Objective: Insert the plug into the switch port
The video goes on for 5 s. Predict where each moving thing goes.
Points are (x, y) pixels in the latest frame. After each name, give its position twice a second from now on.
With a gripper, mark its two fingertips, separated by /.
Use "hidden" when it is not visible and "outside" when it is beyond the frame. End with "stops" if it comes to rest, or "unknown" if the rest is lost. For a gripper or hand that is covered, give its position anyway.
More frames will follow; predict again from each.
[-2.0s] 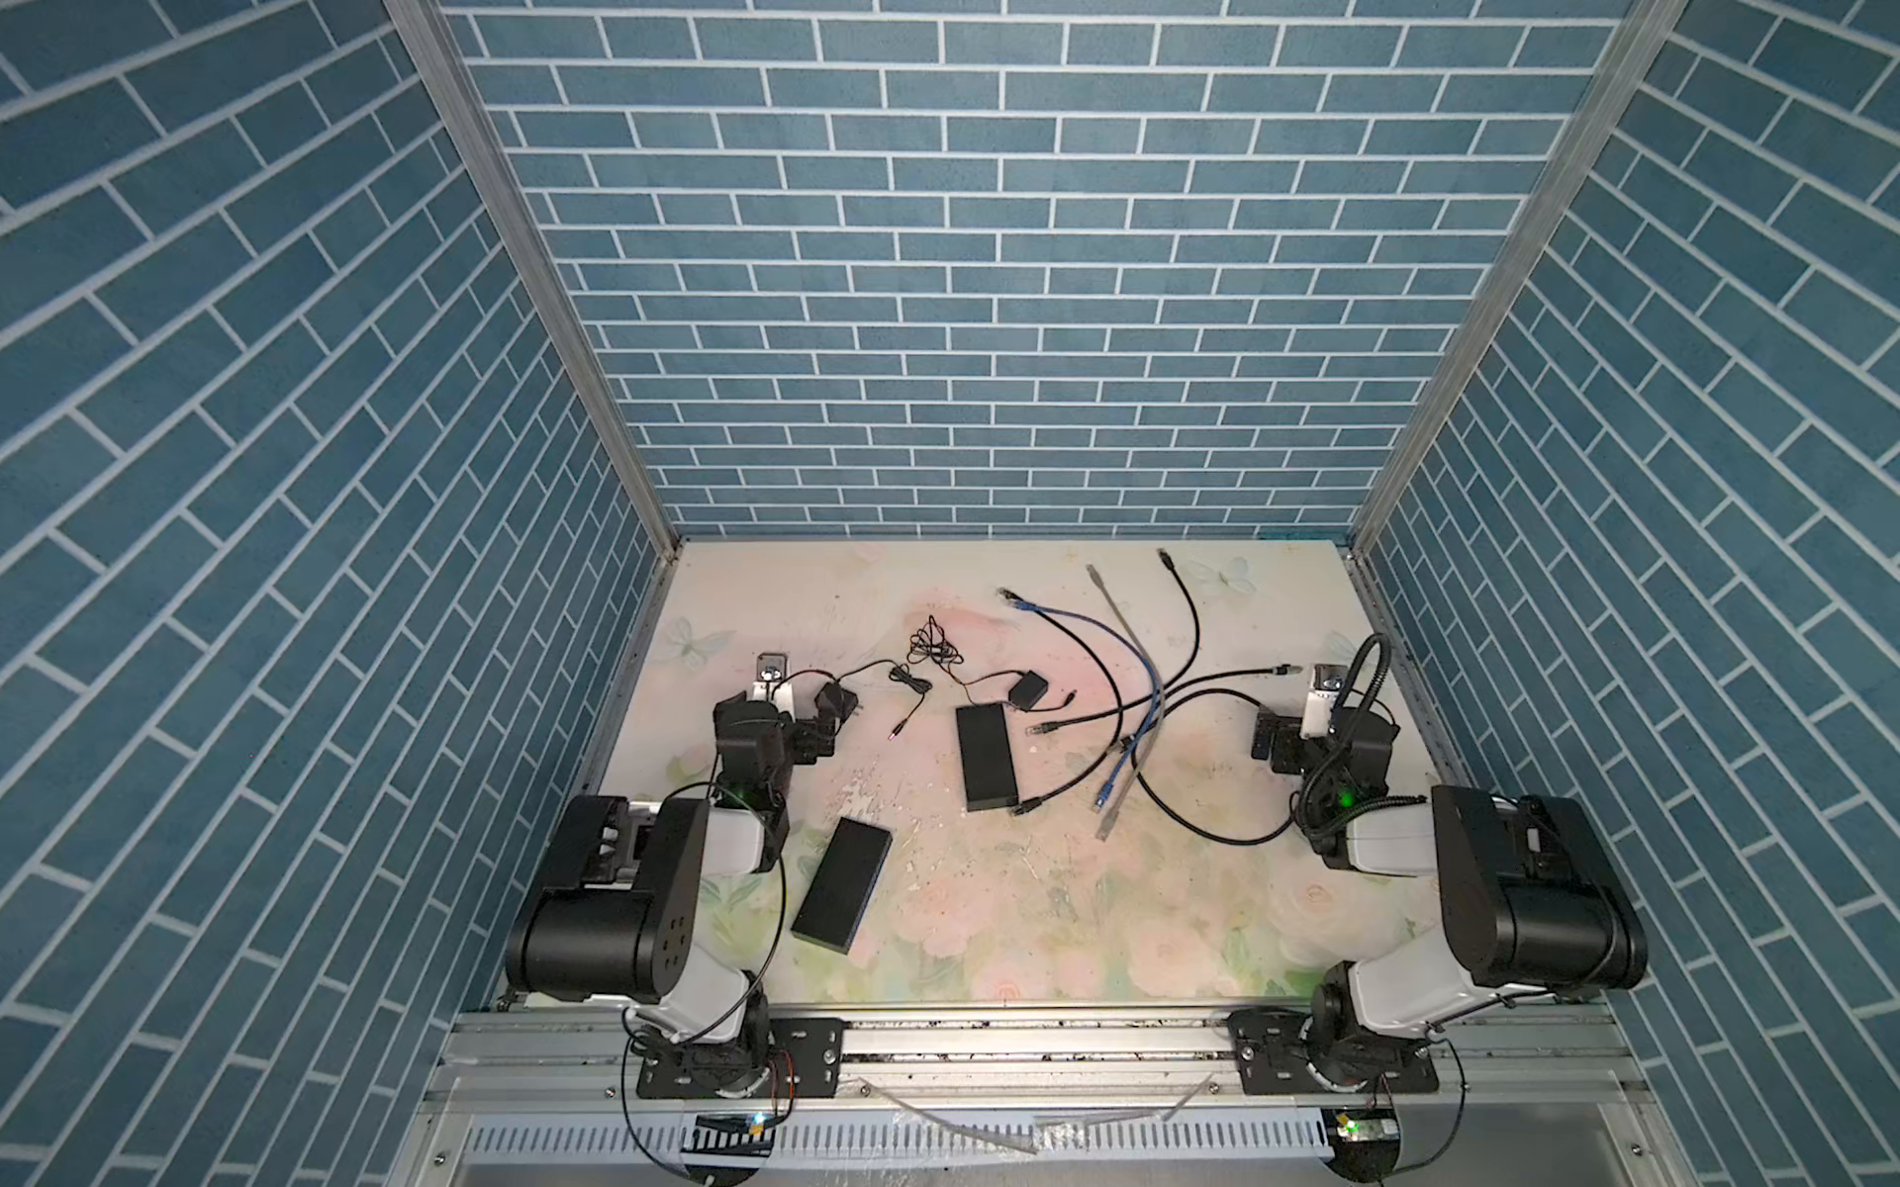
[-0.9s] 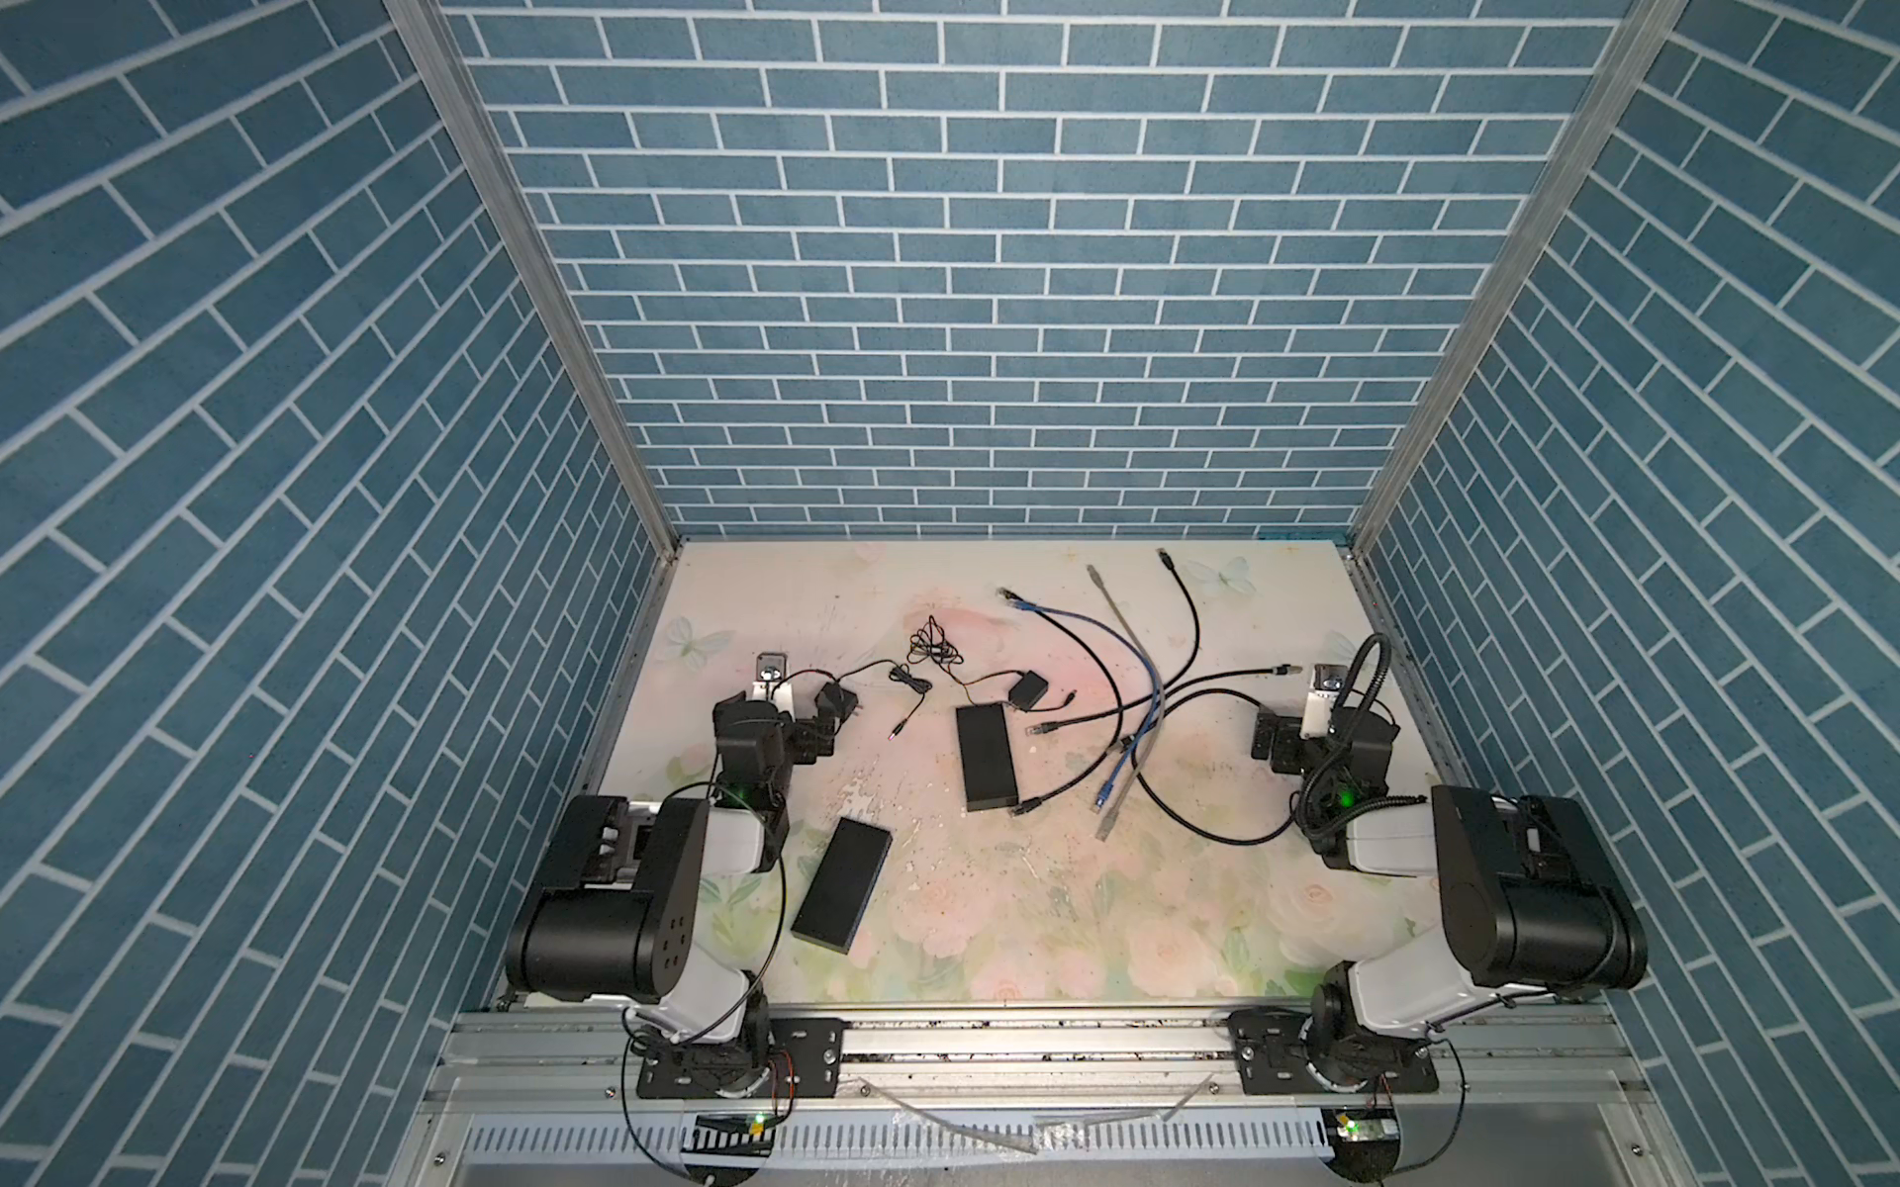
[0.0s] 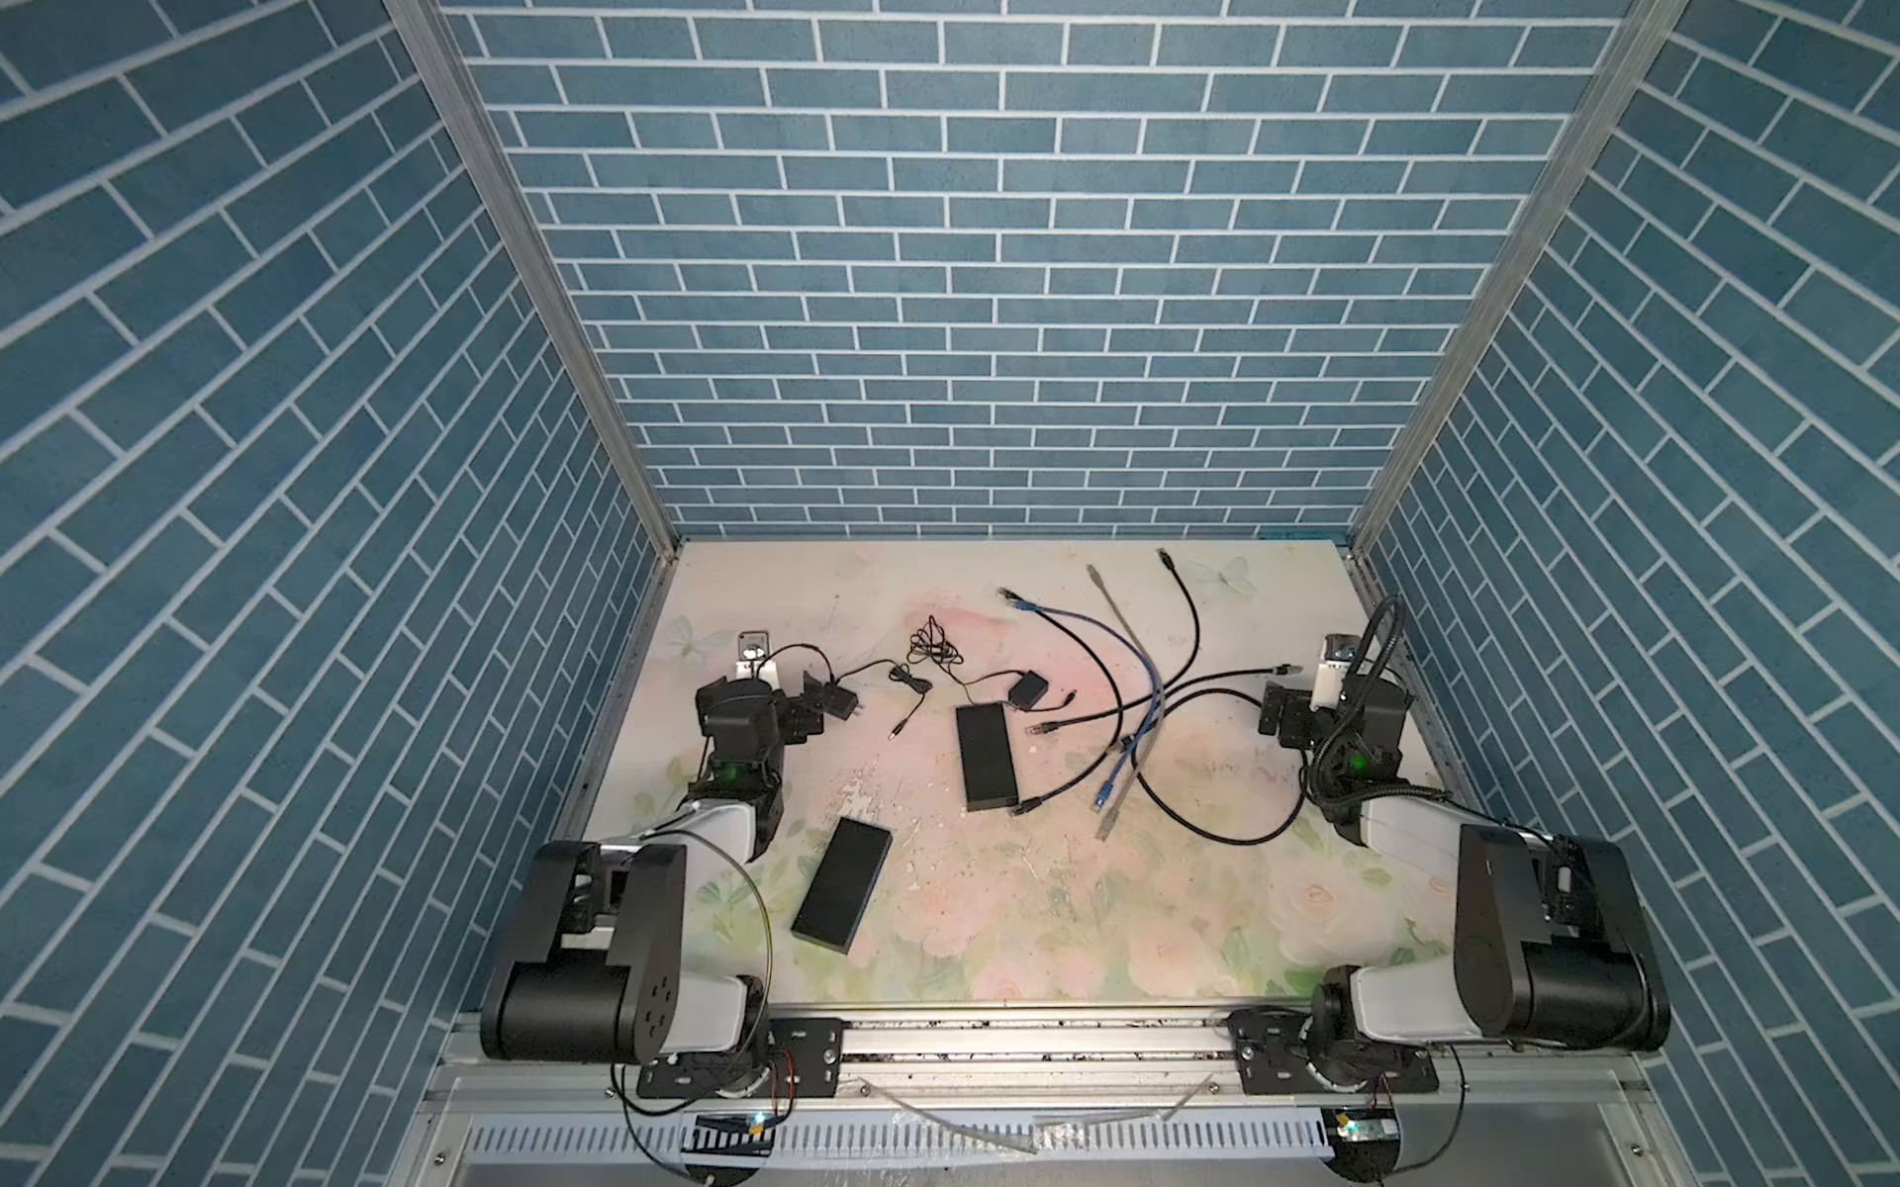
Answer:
robot's left gripper: (727, 681)/(802, 677) (734, 682)/(812, 676) (799, 686)/(875, 686) (827, 700)/(900, 704) (868, 721)/(920, 731) (888, 719)/(918, 727) (900, 724)/(905, 725) (912, 727)/(917, 728) (953, 724)/(958, 725) (967, 721)/(972, 722) (971, 722)/(975, 723)
robot's right gripper: (1272, 687)/(1345, 695) (1272, 684)/(1344, 699) (1201, 679)/(1260, 690) (1157, 703)/(1209, 710) (1147, 706)/(1195, 712) (1145, 700)/(1192, 707) (1134, 691)/(1181, 697) (1087, 675)/(1131, 680) (1045, 662)/(1083, 668) (1028, 665)/(1061, 671) (988, 678)/(1012, 682)

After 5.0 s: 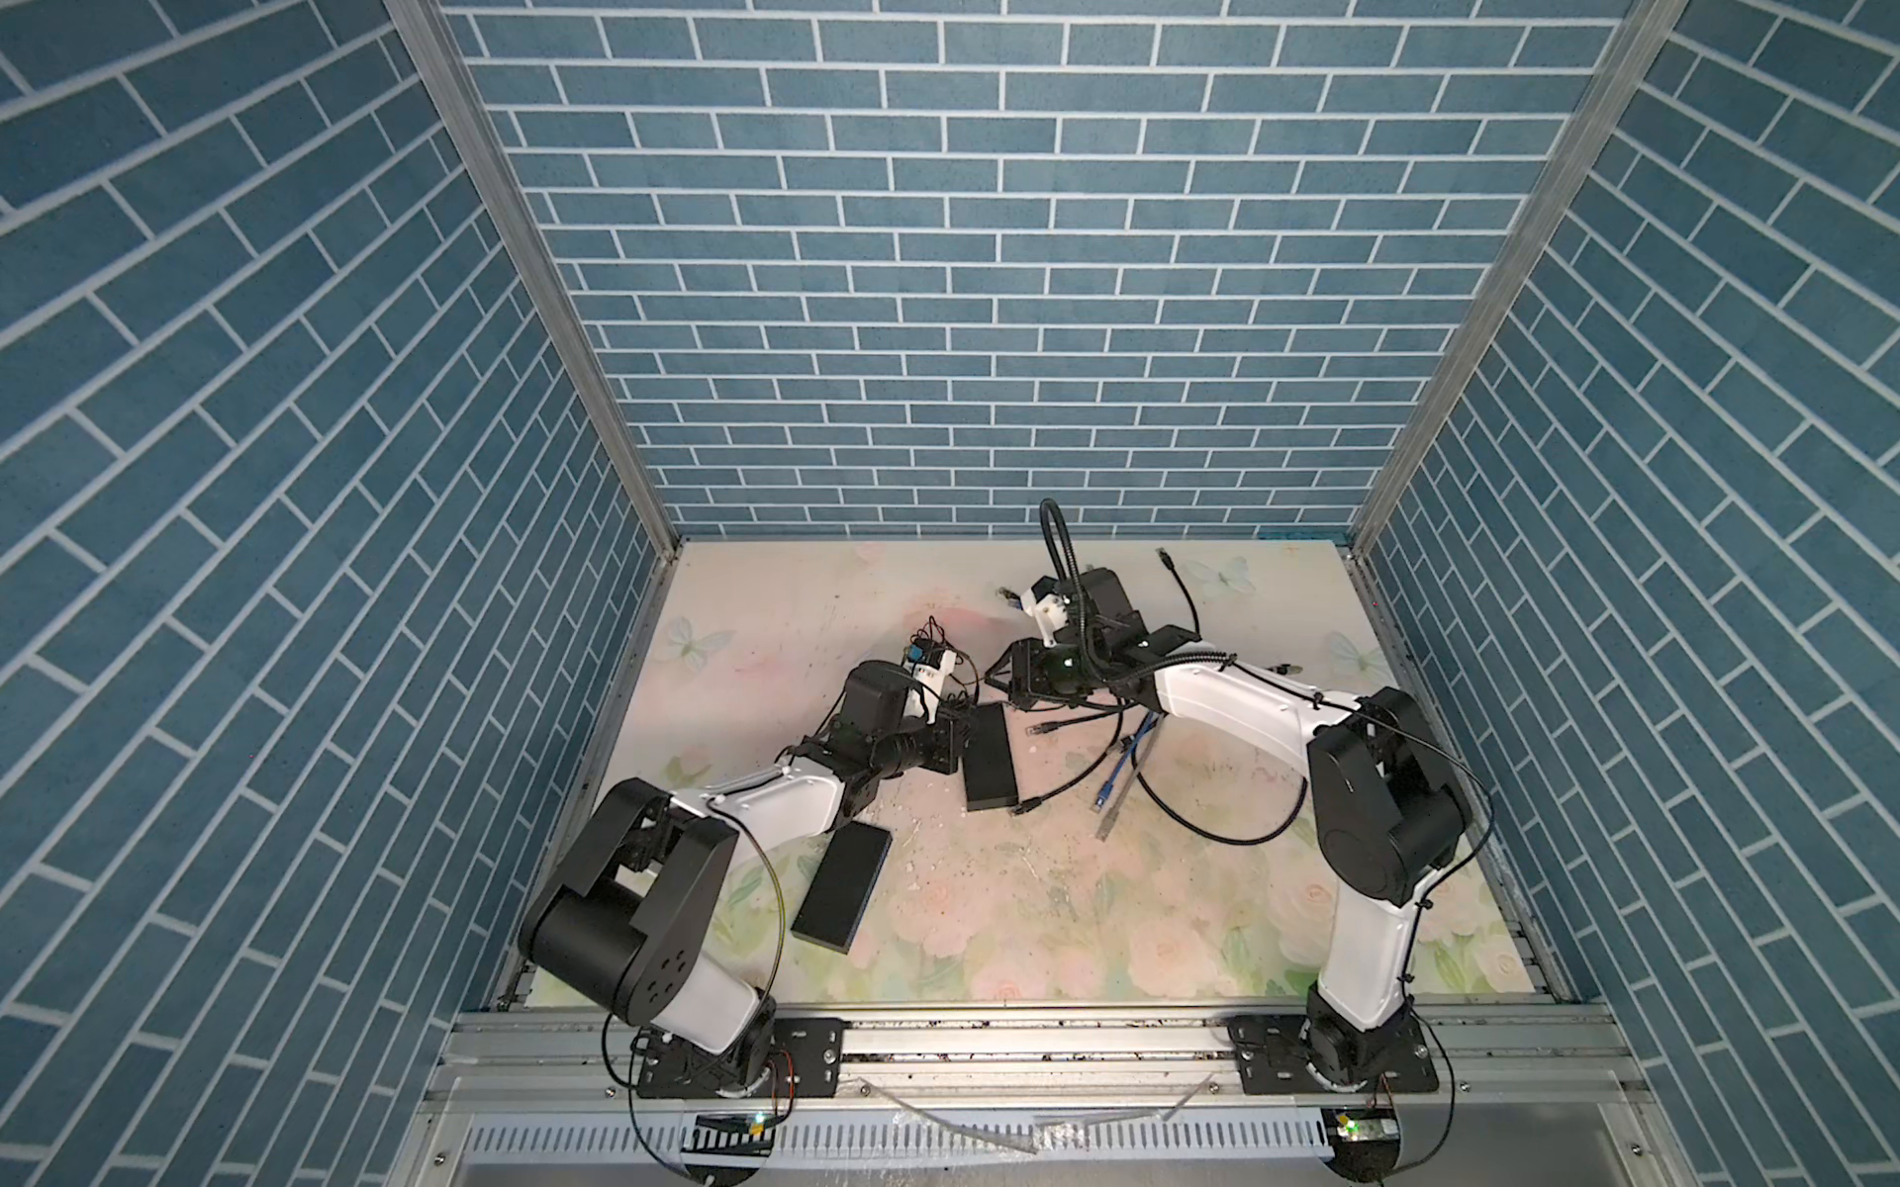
robot's left gripper: (971, 722)/(975, 723) (970, 724)/(974, 725) (971, 717)/(975, 718) (955, 705)/(964, 707) (916, 711)/(976, 724) (893, 716)/(959, 733) (915, 719)/(963, 729) (928, 709)/(962, 716) (937, 695)/(971, 704) (946, 692)/(966, 697) (962, 692)/(967, 694)
robot's right gripper: (988, 678)/(1012, 682) (960, 688)/(976, 691) (957, 699)/(958, 699) (950, 688)/(950, 688) (951, 686)/(951, 686) (954, 685)/(954, 685) (949, 664)/(949, 664) stops

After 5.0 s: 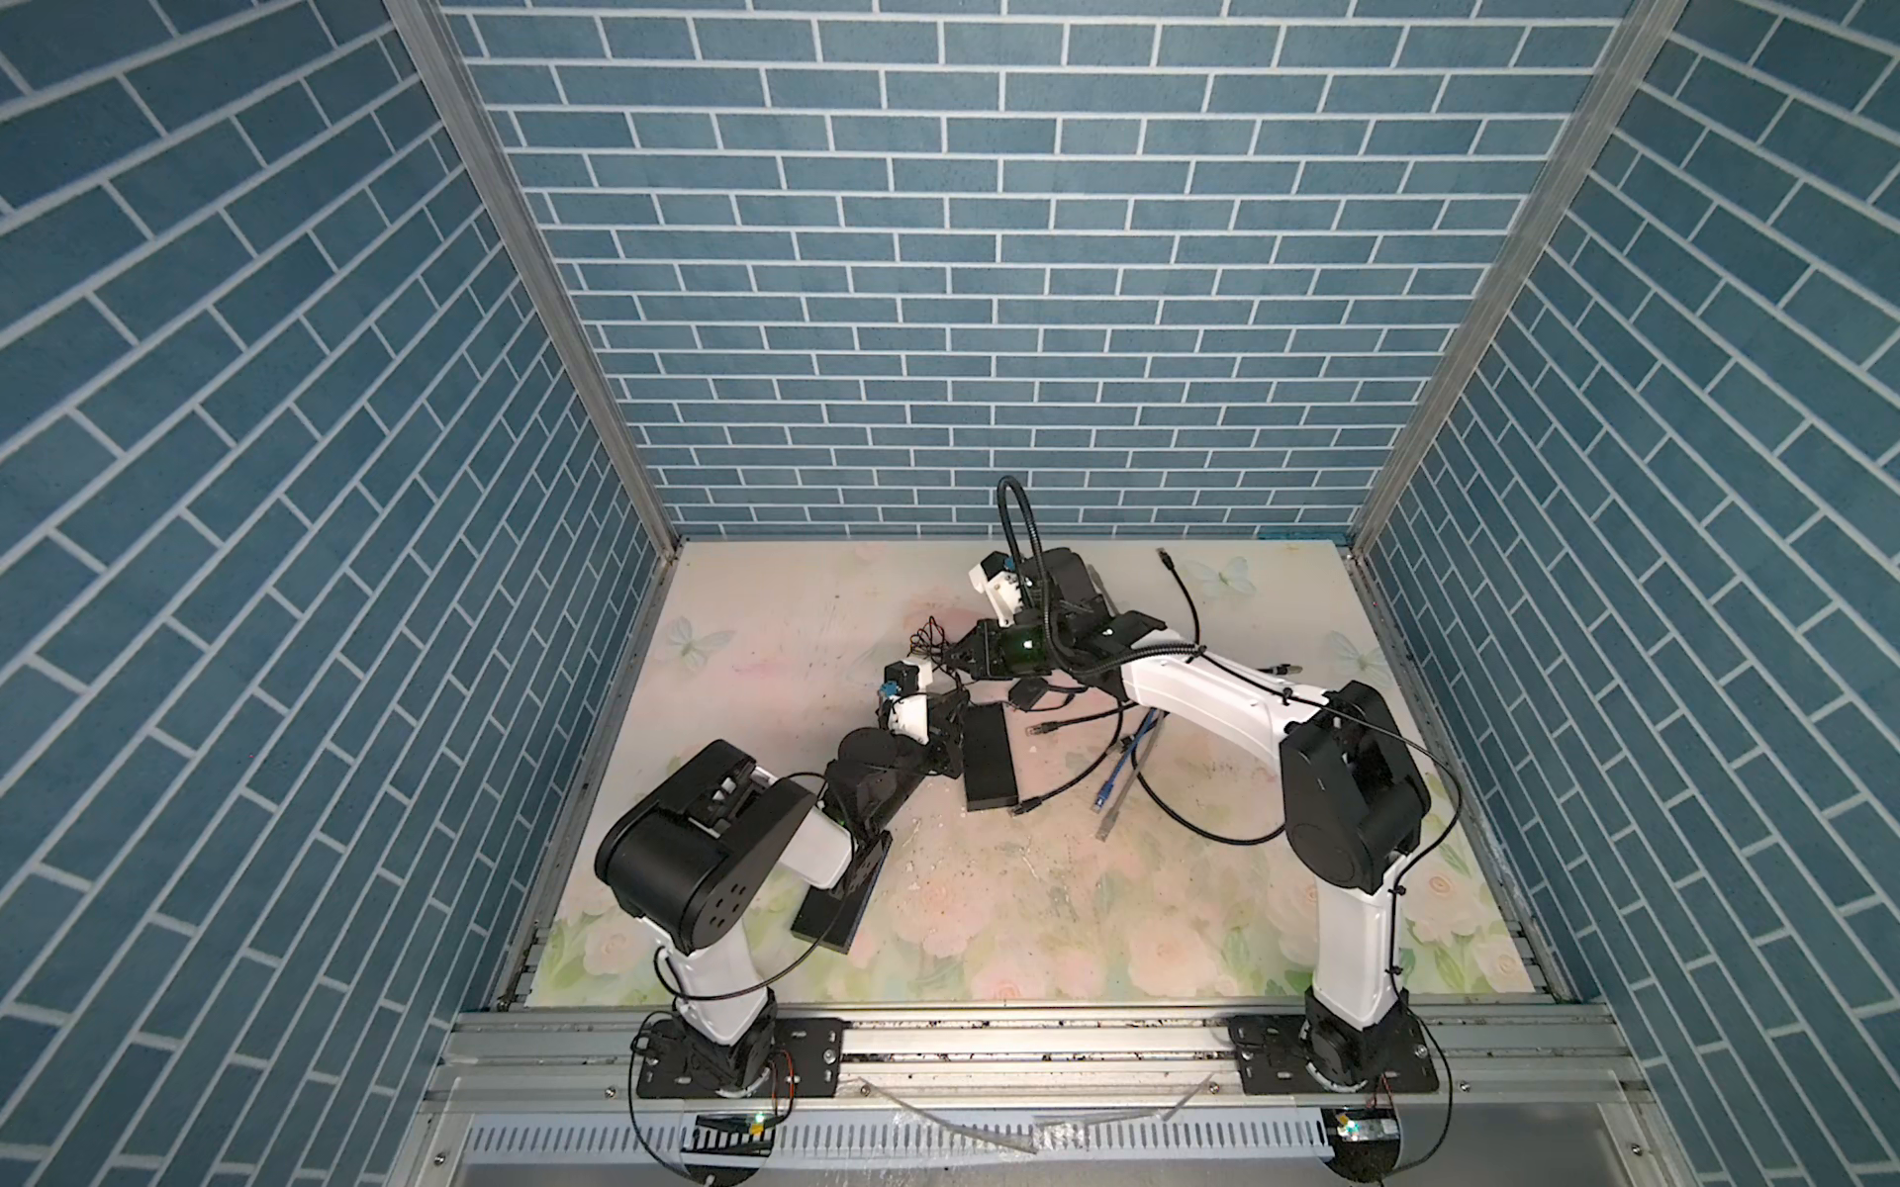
robot's left gripper: (962, 692)/(967, 694) (960, 694)/(965, 695) (960, 695)/(965, 696) (960, 694)/(964, 696) (942, 695)/(972, 703) (895, 692)/(965, 703) (839, 789)/(915, 802) (817, 844)/(897, 853) (805, 863)/(884, 871) (808, 882)/(881, 890) (831, 882)/(885, 888)

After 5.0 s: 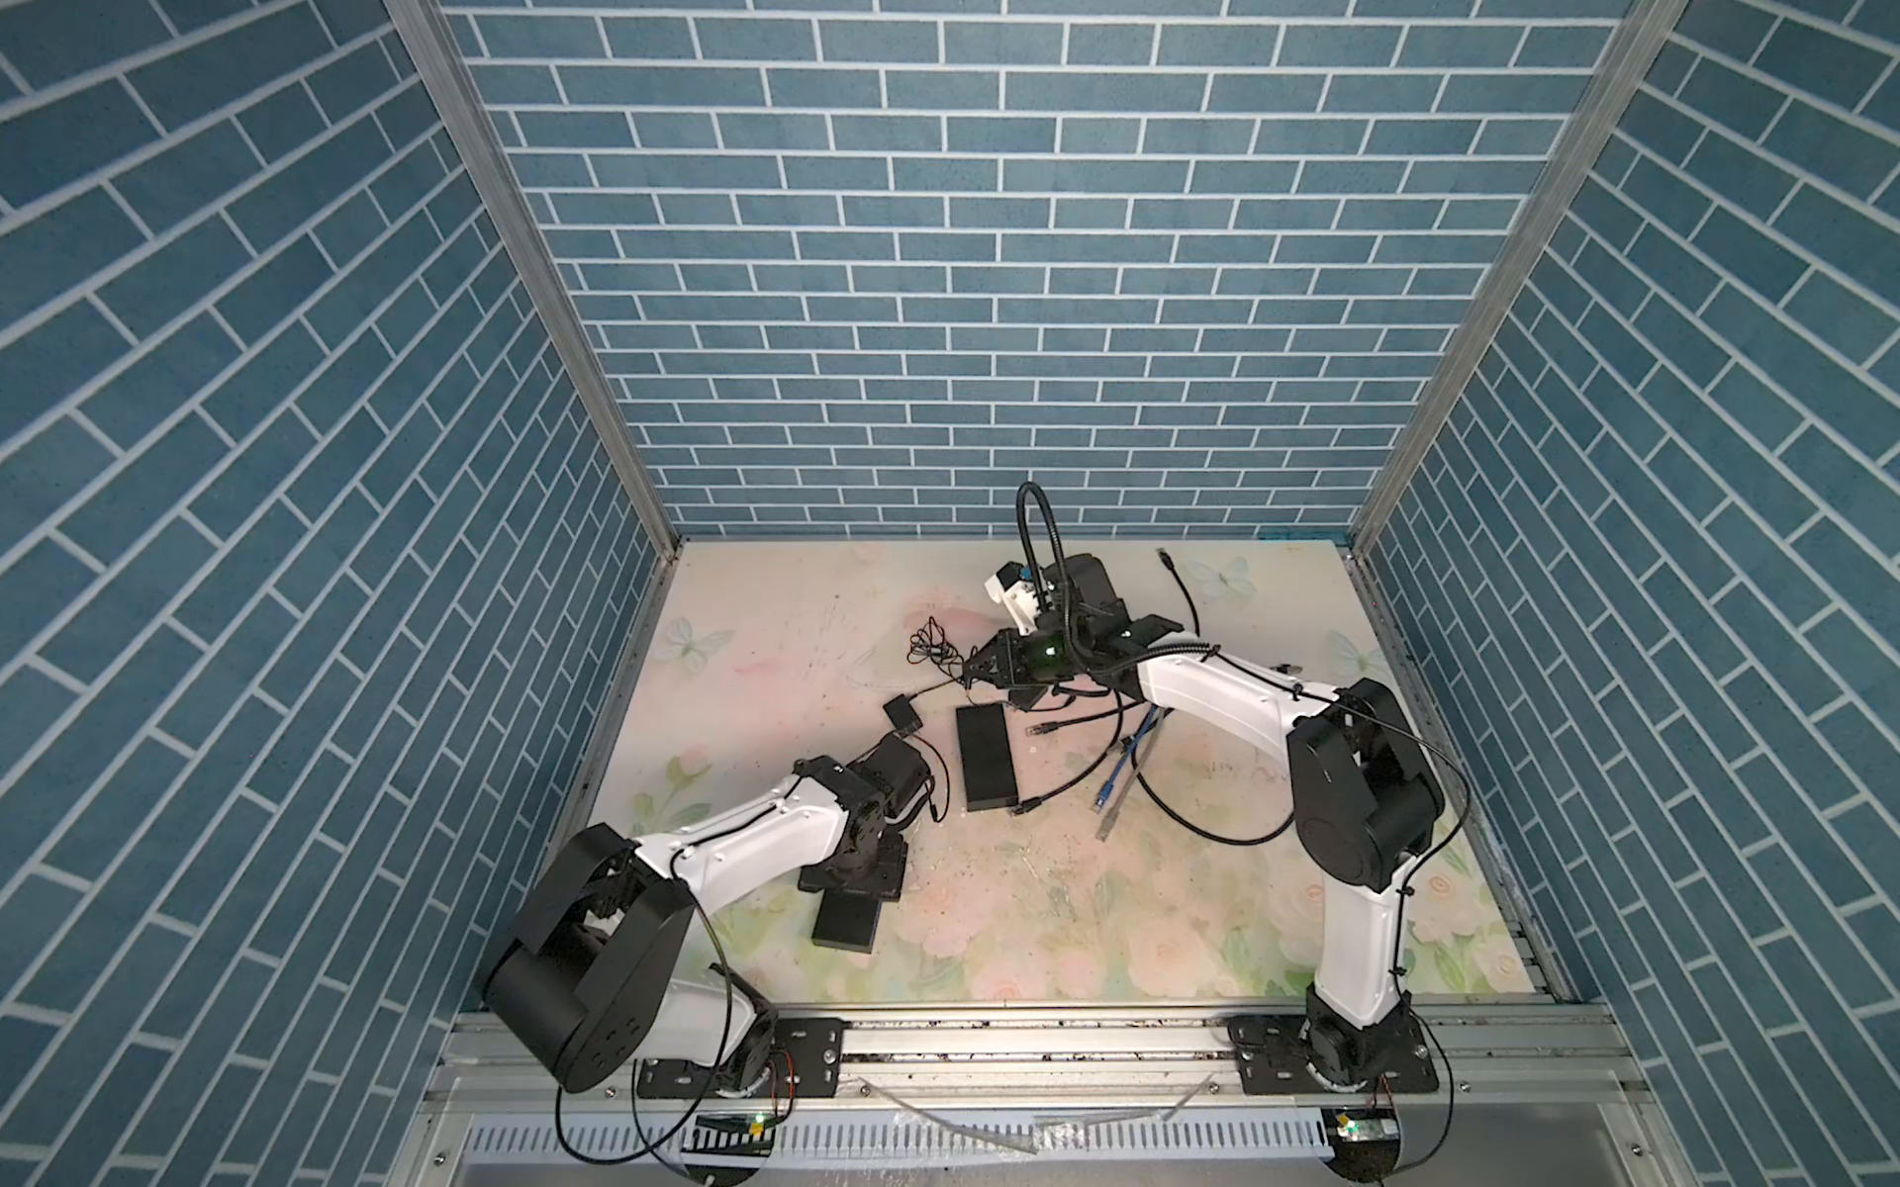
black network switch: (855, 887) (870, 849) (907, 799) (926, 773) stops
robot's left gripper: (831, 882)/(885, 888) (847, 840)/(899, 846) (879, 783)/(928, 796) (903, 749)/(949, 774) (919, 737)/(961, 769) stops

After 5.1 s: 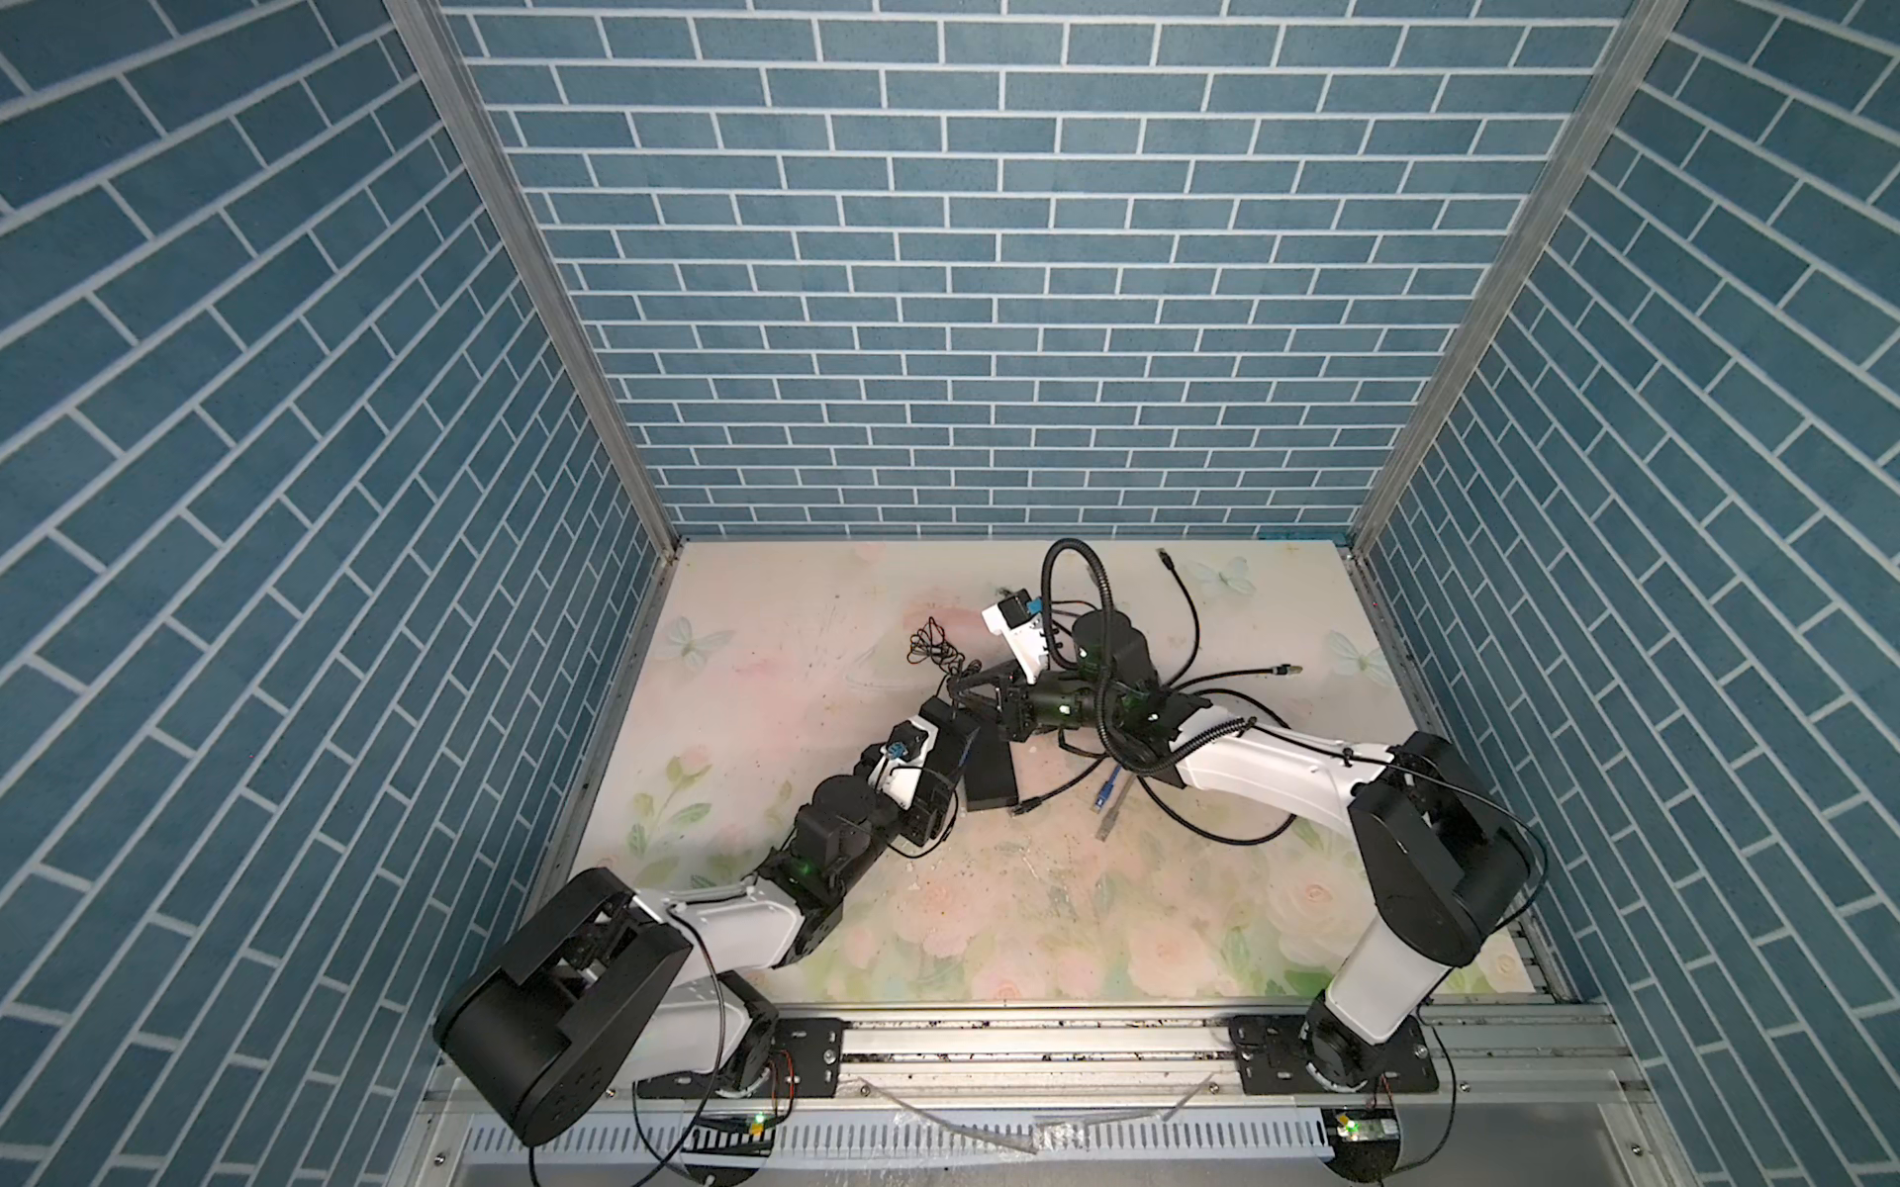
black network switch: (932, 766) (929, 766) (927, 763) (924, 755) (920, 747) (914, 742) (912, 750) (894, 786) (864, 803) (858, 835) (864, 829)
robot's left gripper: (918, 738)/(962, 766) (913, 739)/(959, 764) (909, 736)/(954, 762) (909, 729)/(955, 755) (906, 711)/(953, 737) (895, 710)/(942, 734) (890, 720)/(937, 739) (875, 773)/(924, 785) (831, 799)/(883, 791) (829, 847)/(881, 837) (837, 827)/(889, 823)
robot's right gripper: (952, 690)/(952, 689) (950, 693)/(951, 692) (949, 696)/(950, 695) (943, 692)/(943, 691) (938, 679)/(939, 678) (929, 681)/(930, 680) (926, 679)/(927, 678) (922, 710)/(923, 709) (991, 705)/(1012, 697) (1013, 685)/(1037, 677) (1058, 698)/(1084, 684)

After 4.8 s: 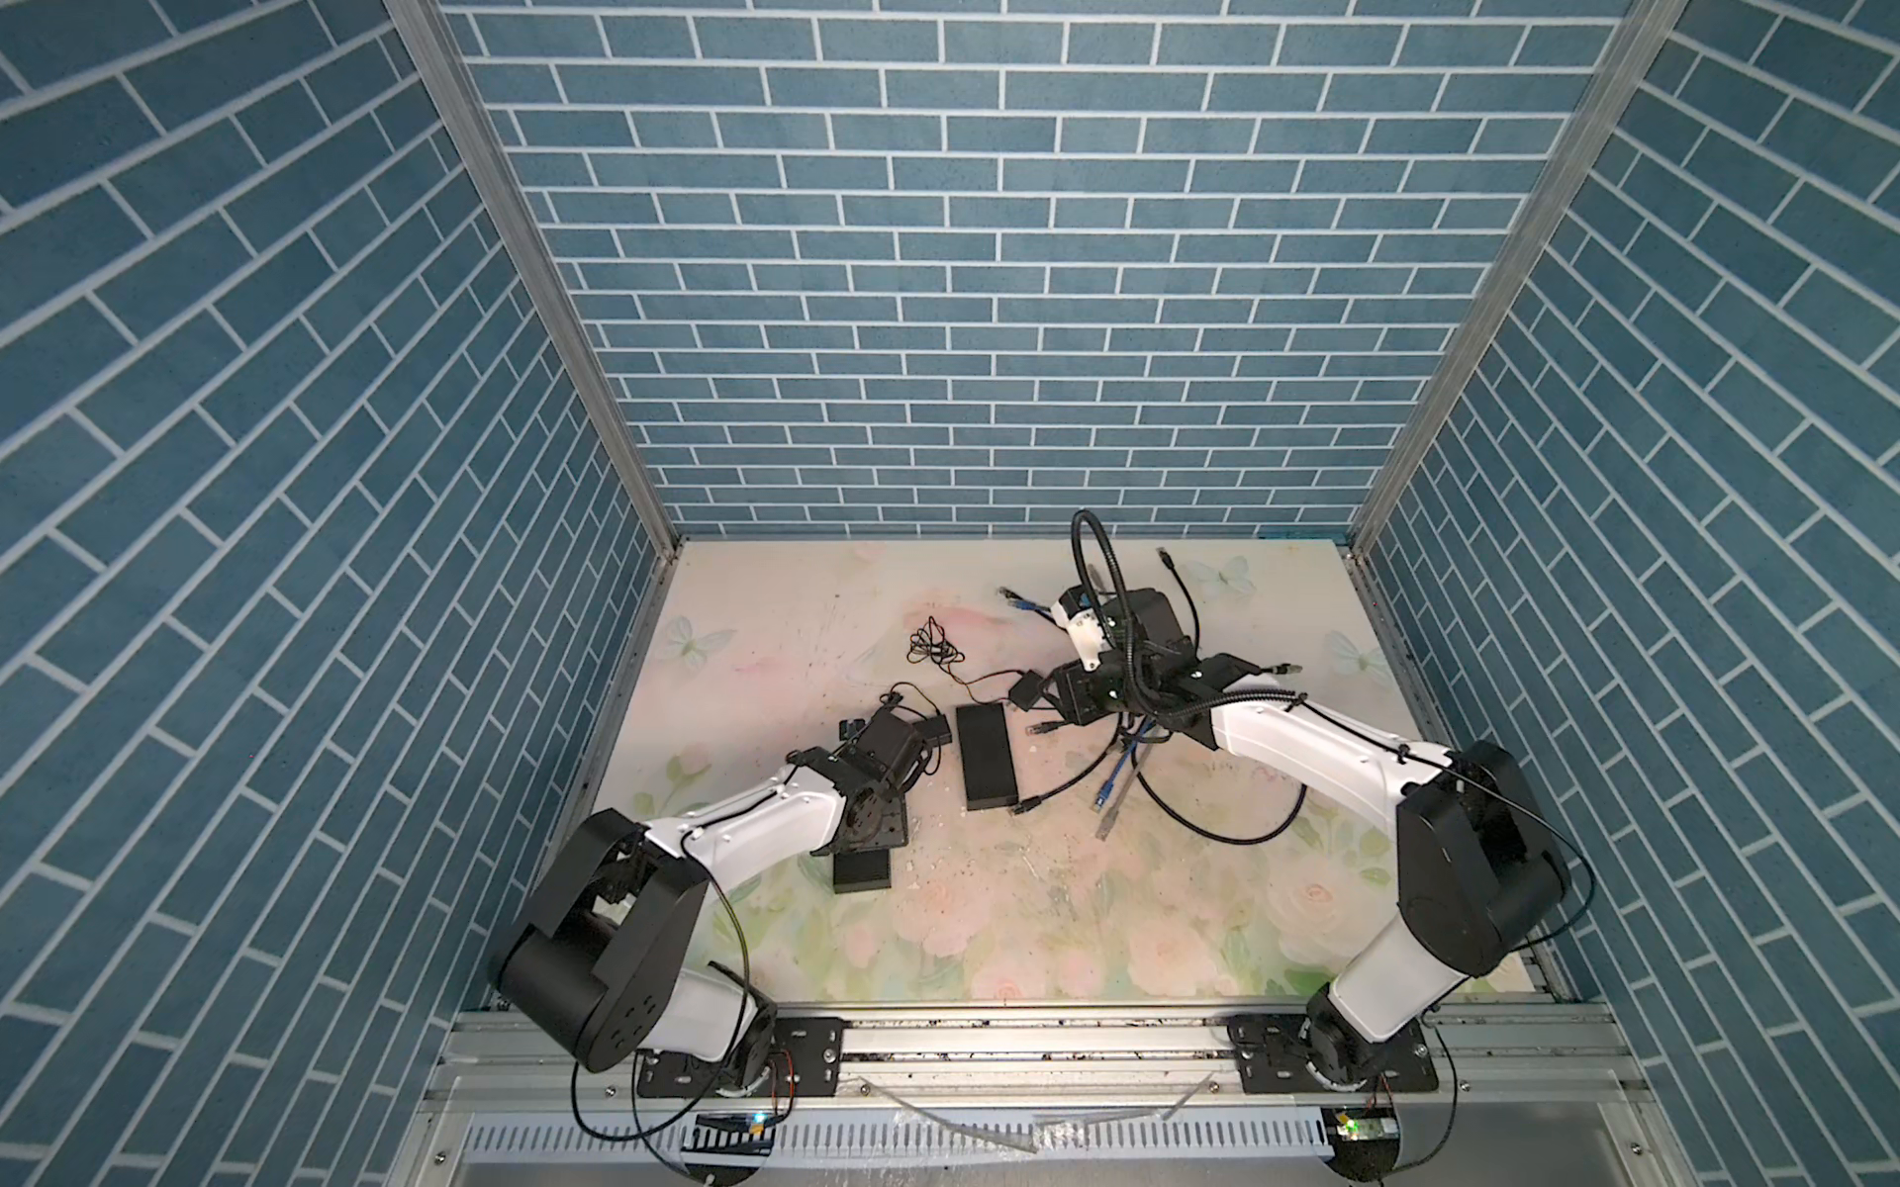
blue ethernet cable: (1128, 680) (1128, 680) (1128, 680) (1128, 680) (1128, 676) (1127, 668) (1126, 661) (1130, 652) (1141, 644) stops
robot's left gripper: (835, 832)/(887, 826) (828, 821)/(895, 818) (821, 768)/(898, 766) (842, 740)/(918, 744) (860, 740)/(934, 749) (876, 738)/(950, 753) (949, 720)/(1014, 763) (1013, 720)/(1067, 774) (1080, 724)/(1121, 788) (1104, 723)/(1132, 764) (1109, 743)/(1118, 756)
robot's right gripper: (1044, 688)/(1070, 677) (1081, 686)/(1114, 669) (1141, 674)/(1165, 673) (1148, 694)/(1165, 694) (1148, 696)/(1161, 697) (1149, 697)/(1153, 697) (1146, 678)/(1148, 679) (1158, 645)/(1159, 646) (1173, 638)/(1175, 639) stops

